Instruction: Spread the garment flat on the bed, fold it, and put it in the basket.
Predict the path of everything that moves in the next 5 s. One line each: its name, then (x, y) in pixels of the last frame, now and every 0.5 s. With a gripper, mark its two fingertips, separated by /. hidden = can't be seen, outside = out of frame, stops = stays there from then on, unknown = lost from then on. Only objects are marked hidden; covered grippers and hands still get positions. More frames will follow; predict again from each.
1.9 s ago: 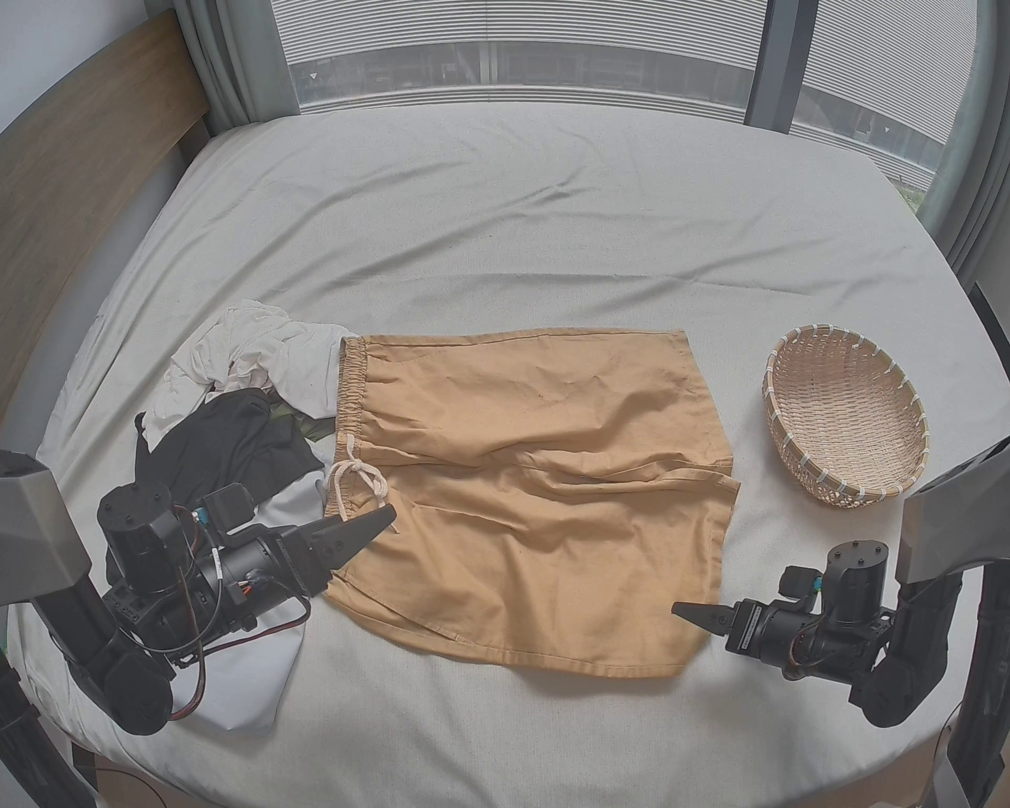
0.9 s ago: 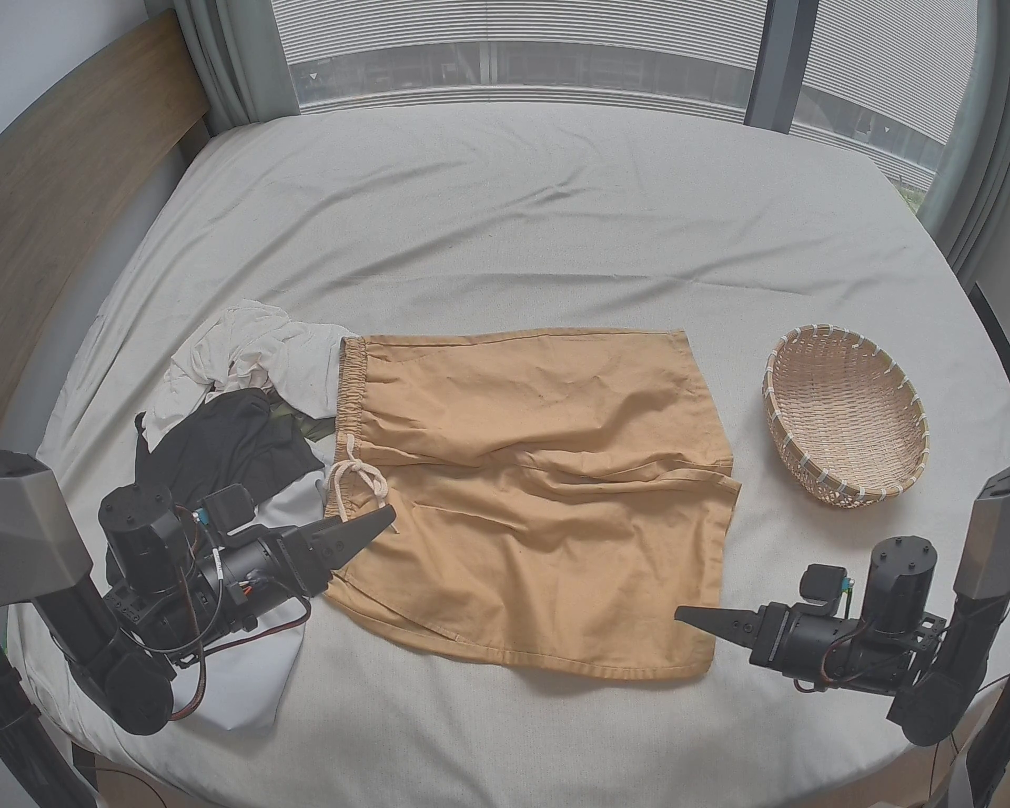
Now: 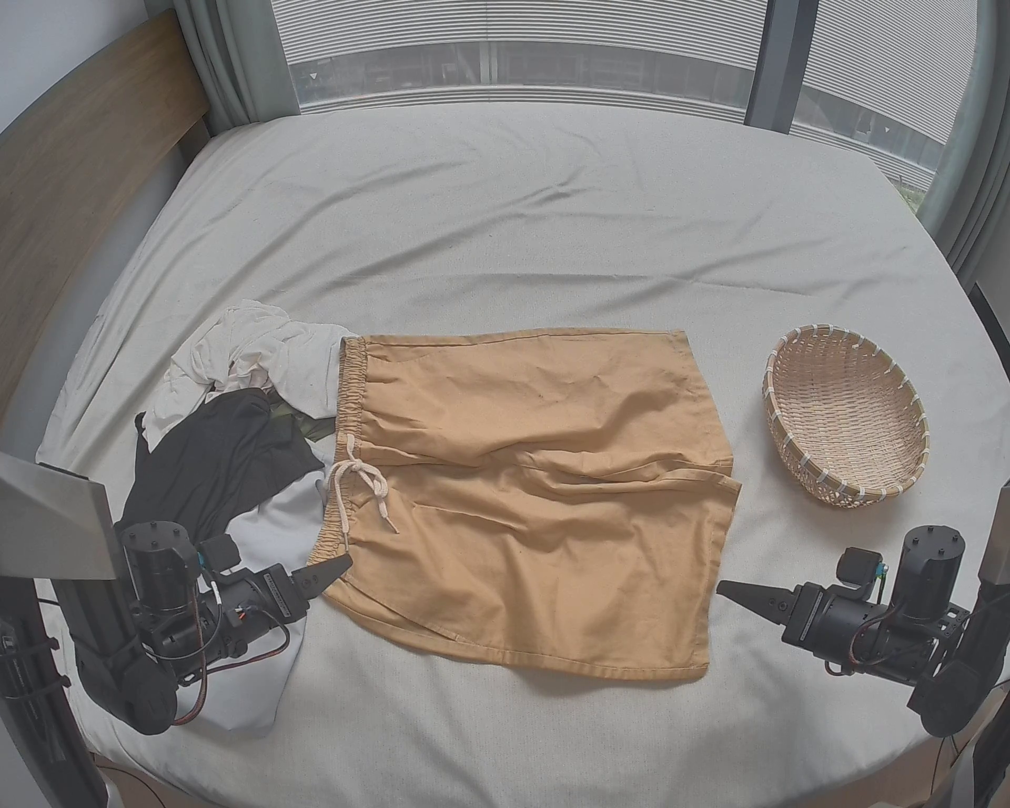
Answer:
tan drawstring shorts: (533, 496) (533, 496) (533, 496) (533, 496) (533, 496) (533, 496) (533, 496) (534, 500) (537, 510) (537, 517) (536, 520)
robot's left gripper: (298, 579)/(347, 561) (303, 580)/(352, 562) (309, 572)/(357, 553) (331, 565)/(335, 563) (323, 563)/(327, 562) (320, 559)/(324, 557) (320, 558)/(324, 557) (321, 561)/(325, 559) (326, 602)/(330, 601) (327, 613)/(331, 612) (327, 613)/(331, 612)
robot's right gripper: (723, 582)/(759, 600) (722, 583)/(758, 600) (723, 581)/(760, 599) (717, 588)/(754, 605) (691, 636)/(738, 649) (672, 666)/(723, 676) (673, 650)/(707, 658) (696, 656)/(699, 656) (727, 658)/(730, 658) (687, 665)/(740, 670) (708, 671)/(718, 672)

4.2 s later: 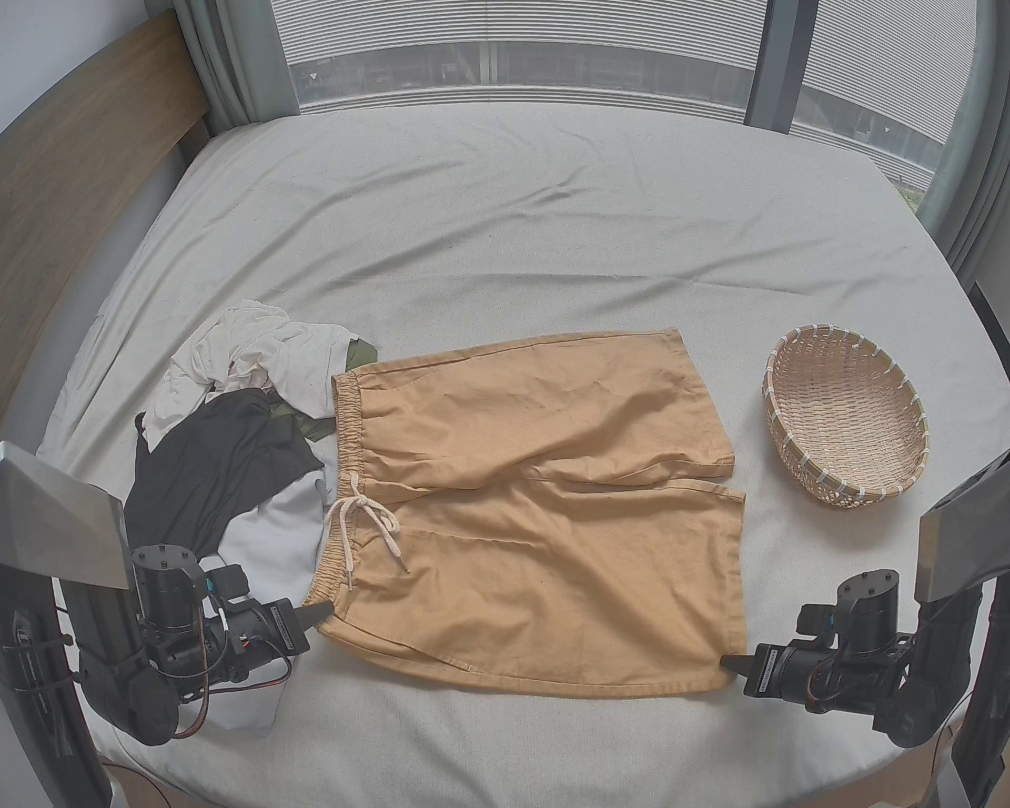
tan drawstring shorts: (538, 516) (537, 518) (536, 521) (536, 527) (540, 548) (534, 516) (541, 476) (550, 452) (548, 442) (549, 431) (546, 428)
robot's left gripper: (327, 609)/(331, 608) (327, 613)/(331, 612) (326, 614)/(330, 613) (327, 640)/(331, 640) (325, 677)/(329, 677) (321, 614)/(325, 614) (307, 521)/(310, 520) (301, 484)/(304, 482) (302, 480)/(305, 477) (310, 462)/(313, 459) (312, 456)/(316, 453)
robot's right gripper: (722, 655)/(731, 656) (684, 669)/(737, 675) (714, 666)/(717, 667) (710, 694)/(714, 694) (719, 700)/(723, 700) (735, 589)/(738, 589) (749, 452)/(751, 453) (746, 380)/(748, 381) (727, 346)/(729, 348) (722, 304)/(724, 306) (715, 302)/(717, 304)

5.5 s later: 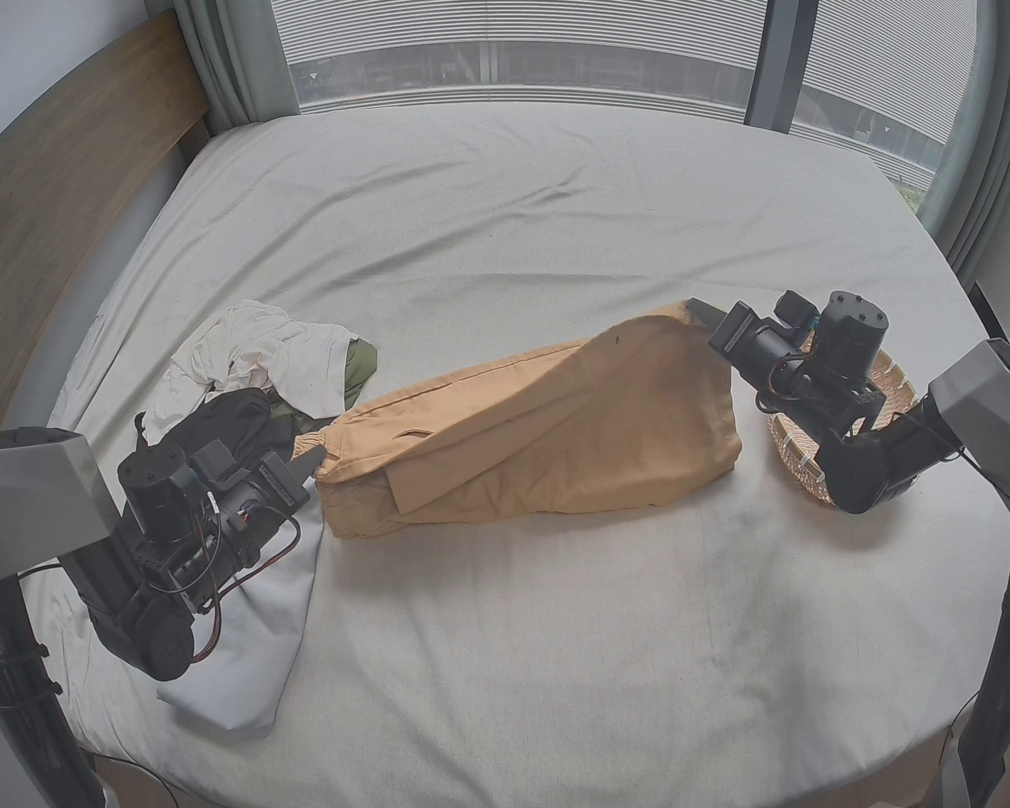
tan drawstring shorts: (544, 428) (536, 431) (527, 433) (526, 434) (526, 434) (526, 434) (527, 436) (541, 452) (574, 483) (587, 495) (587, 499)
robot's left gripper: (319, 454)/(322, 451) (302, 469)/(339, 435) (288, 471)/(330, 431) (315, 515)/(365, 486) (318, 525)/(370, 497) (321, 525)/(375, 501) (321, 528)/(376, 504) (311, 527)/(365, 502) (314, 539)/(368, 514) (332, 557)/(386, 533) (345, 549)/(398, 525)
robot's right gripper: (692, 300)/(694, 302) (665, 284)/(701, 314) (678, 348)/(718, 380) (695, 449)/(735, 475) (677, 469)/(719, 493) (659, 446)/(701, 470) (678, 438)/(684, 442) (701, 466)/(703, 468) (750, 514)/(753, 515) (720, 518)/(766, 532) (736, 495)/(783, 507)

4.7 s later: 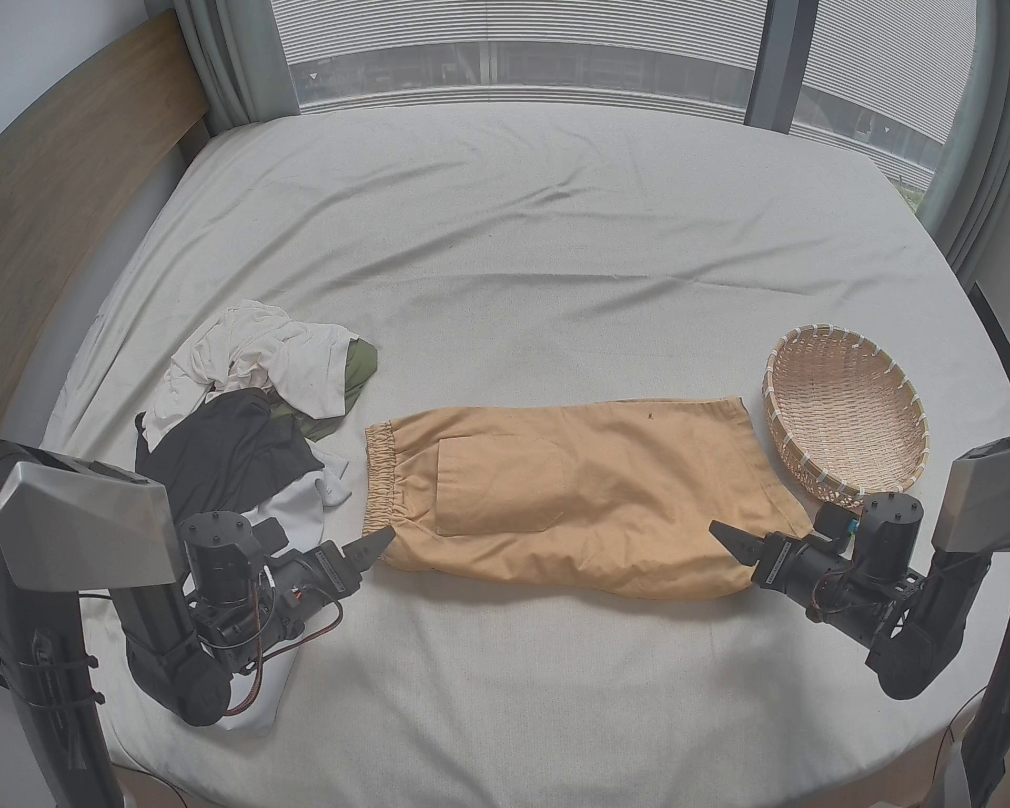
tan drawstring shorts: (587, 497) (587, 500) (587, 500) (587, 500) (571, 504) (526, 521) (516, 533) (544, 529) (580, 518) (592, 522) (597, 528)
robot's left gripper: (339, 553)/(392, 530) (352, 540)/(405, 517) (372, 533)/(425, 511) (390, 522)/(442, 499) (381, 515)/(388, 512) (310, 535)/(316, 532) (314, 533)/(321, 530) (417, 473)/(423, 470) (529, 455)/(537, 454) (590, 486)/(599, 485) (567, 491)/(630, 485)
robot's right gripper: (716, 521)/(765, 535) (748, 477)/(791, 487) (743, 431)/(783, 443) (740, 442)/(779, 456) (728, 457)/(770, 469) (715, 473)/(758, 486) (713, 472)/(755, 489) (711, 464)/(752, 483) (720, 457)/(758, 481) stops

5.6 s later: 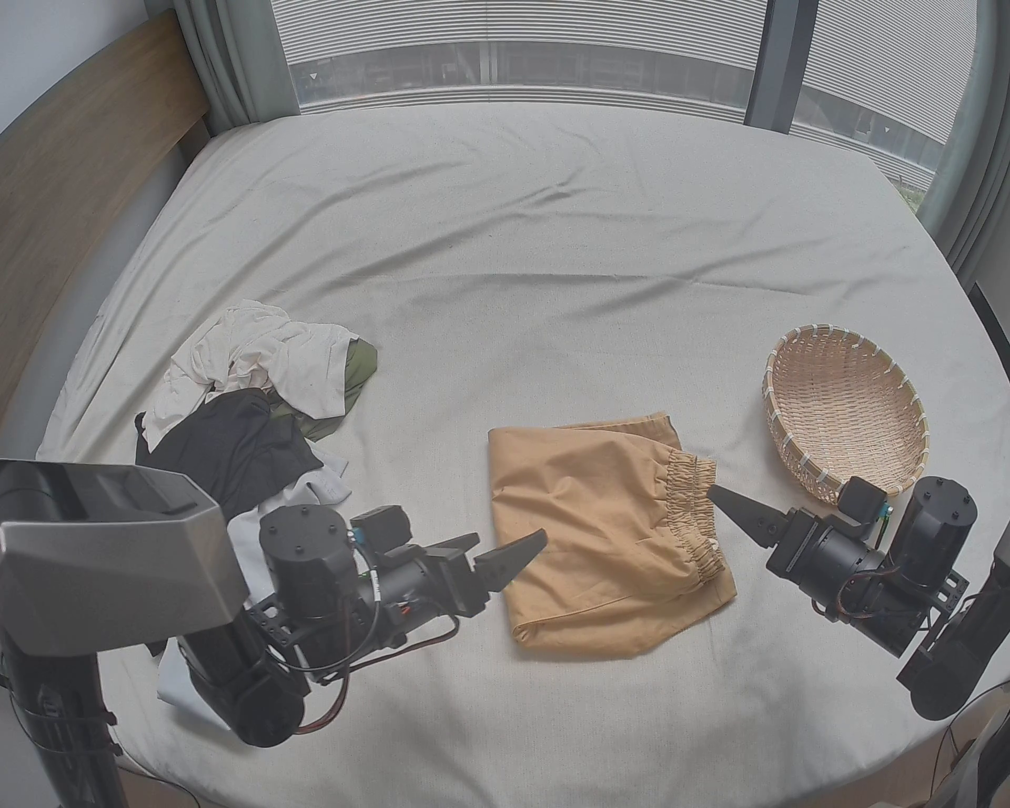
tan drawstring shorts: (604, 537) (604, 537) (604, 537) (604, 537) (604, 537) (601, 533) (596, 527) (590, 521) (590, 464) (602, 419) (640, 377)
robot's left gripper: (467, 536)/(532, 536) (360, 535)/(425, 542) (347, 554)/(412, 561) (345, 563)/(410, 571) (344, 567)/(408, 576) (339, 574)/(404, 583) (337, 575)/(402, 584) (327, 560)/(391, 568) (330, 534)/(395, 540) stops
robot's right gripper: (713, 487)/(753, 510) (690, 526)/(735, 544) (697, 557)/(744, 577) (689, 574)/(737, 592) (676, 573)/(724, 591) (652, 552)/(701, 569) (670, 547)/(677, 549) (634, 491)/(642, 491) (628, 406)/(634, 408) (638, 354)/(646, 356) (656, 321)/(665, 321)

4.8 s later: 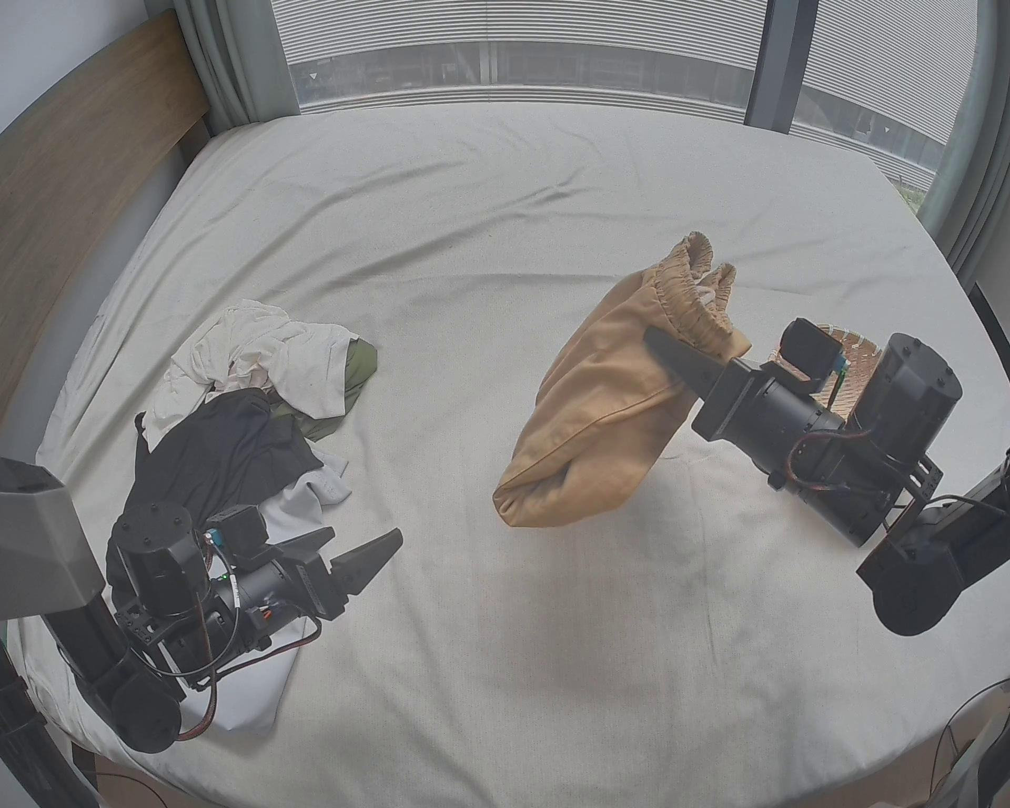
tan drawstring shorts: (619, 388) (672, 359) (725, 330) (778, 301) (835, 325) (821, 379) (835, 412) stops
robot's left gripper: (333, 530)/(397, 535) (332, 532)/(396, 537) (332, 534)/(397, 539) (333, 537)/(397, 542) (334, 541)/(398, 547) (334, 545)/(398, 551) (343, 541)/(409, 550) (306, 543)/(371, 562) (304, 538)/(370, 570) (293, 548)/(362, 590) (220, 567)/(274, 611)
robot's right gripper: (654, 325)/(662, 327) (660, 318)/(669, 318) (721, 274)/(729, 274) (822, 246)/(830, 249) (866, 285)/(873, 287) (853, 330)/(900, 342) (821, 376)/(871, 373) (735, 533)/(788, 488) (752, 587)/(801, 528) (818, 597)/(857, 530) (885, 584)/(915, 518)

